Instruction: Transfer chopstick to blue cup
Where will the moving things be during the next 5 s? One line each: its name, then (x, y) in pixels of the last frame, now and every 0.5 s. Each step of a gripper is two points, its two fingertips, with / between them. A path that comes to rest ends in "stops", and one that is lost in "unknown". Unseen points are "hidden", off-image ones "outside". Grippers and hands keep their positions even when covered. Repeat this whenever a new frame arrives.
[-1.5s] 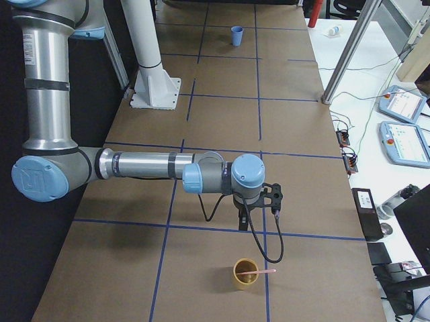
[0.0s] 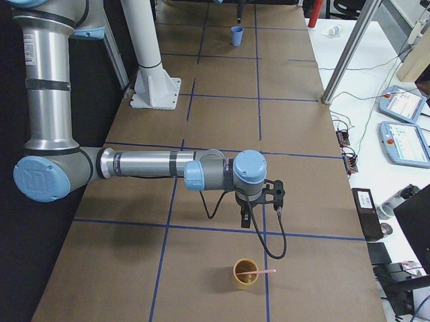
blue cup: (236, 36) (237, 36) (237, 35) (237, 34) (237, 49) (236, 66) (236, 81) (234, 84) stops
robot's left gripper: (239, 19)/(238, 23) (234, 27)/(233, 31) (232, 31)/(231, 34) (234, 33)/(234, 33) (236, 26)/(236, 26) (229, 50)/(229, 51) (232, 77)/(232, 77) (230, 81)/(230, 81) (230, 76)/(232, 81) (235, 53)/(238, 60) (235, 35)/(238, 42)
robot's right gripper: (247, 198)/(246, 222) (246, 199)/(245, 223) (247, 198)/(245, 222) (248, 198)/(246, 222) (248, 198)/(246, 222) (248, 198)/(246, 222) (248, 197)/(246, 222) (248, 197)/(246, 221) (248, 197)/(246, 222) (241, 206)/(238, 230) (242, 230)/(238, 256)

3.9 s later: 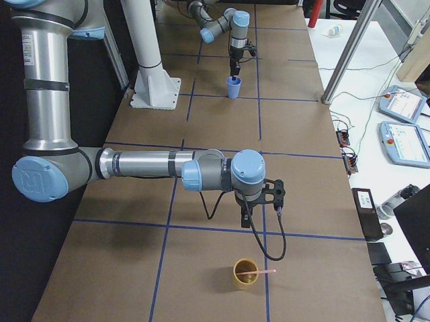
pink chopstick: (256, 272) (256, 272) (256, 272) (256, 272) (256, 272) (256, 272) (256, 272) (258, 270) (261, 265) (262, 234) (260, 184)
robot's left gripper: (230, 78)/(231, 81) (234, 58)/(238, 65) (234, 38)/(238, 45) (241, 18)/(241, 25) (242, 14)/(242, 21) (243, 13)/(243, 20) stops
robot's right gripper: (248, 197)/(246, 222) (243, 202)/(241, 227) (240, 225)/(235, 251) (253, 245)/(250, 273) (260, 255)/(257, 284) (266, 263)/(264, 290) (271, 269)/(270, 286) (273, 273)/(273, 278) (283, 263)/(283, 266) (286, 241)/(286, 244) (284, 190)/(284, 192)

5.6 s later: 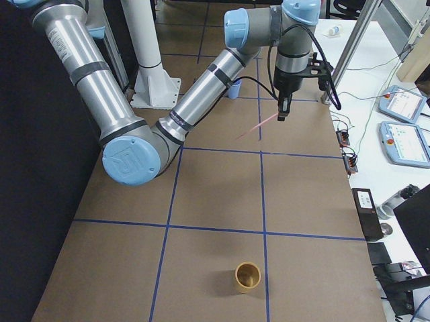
pink chopstick: (258, 125) (250, 75) (252, 62) (252, 61) (247, 67) (241, 72) hidden hidden hidden hidden (242, 78)
robot's left gripper: outside/(251, 7) outside outside outside outside outside outside outside outside outside outside
robot's right gripper: (281, 117)/(281, 119) (270, 69)/(270, 70) (265, 53)/(265, 54) (266, 48)/(266, 49) (259, 56)/(259, 57) (253, 60)/(253, 61) (248, 58)/(248, 66) (258, 66)/(258, 78) (258, 102)/(260, 117) (242, 163)/(244, 182) (233, 199)/(233, 221)

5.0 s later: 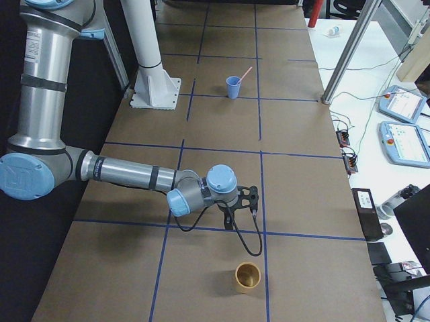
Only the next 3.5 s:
robot's right gripper: (232, 200)/(233, 222) (230, 198)/(227, 220) (229, 201)/(227, 225) (229, 204)/(227, 229) (231, 204)/(229, 229) (233, 208)/(231, 234) (235, 204)/(233, 229) (235, 204)/(233, 228)

